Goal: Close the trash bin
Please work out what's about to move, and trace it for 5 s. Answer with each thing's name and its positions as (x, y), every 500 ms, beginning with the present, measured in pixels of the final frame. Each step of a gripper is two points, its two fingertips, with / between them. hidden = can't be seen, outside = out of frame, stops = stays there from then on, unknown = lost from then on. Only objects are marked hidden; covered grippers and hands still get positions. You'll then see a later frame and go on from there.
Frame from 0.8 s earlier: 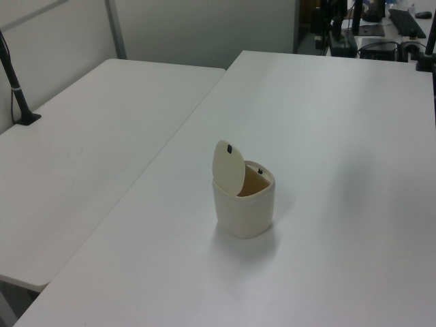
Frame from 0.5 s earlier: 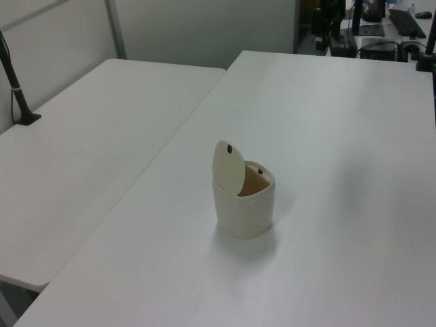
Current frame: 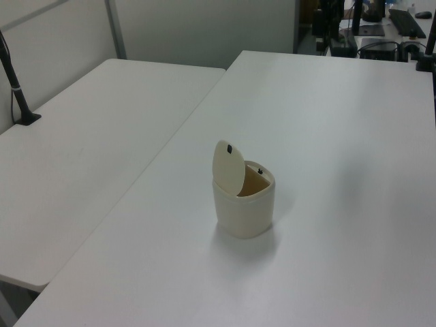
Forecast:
cream trash bin lid: (229, 168) (229, 168) (229, 168) (229, 168) (229, 168) (230, 168) (235, 169) (243, 177) stops
gripper: (334, 39)/(322, 51) (322, 56)/(323, 69) (300, 100)/(303, 101) (262, 109)/(262, 109) (227, 133)/(227, 133) (222, 149)/(222, 149) (239, 156)/(239, 156) (254, 176)/(255, 176) (256, 179)/(257, 180) (257, 180)/(257, 180) (256, 151)/(259, 155)

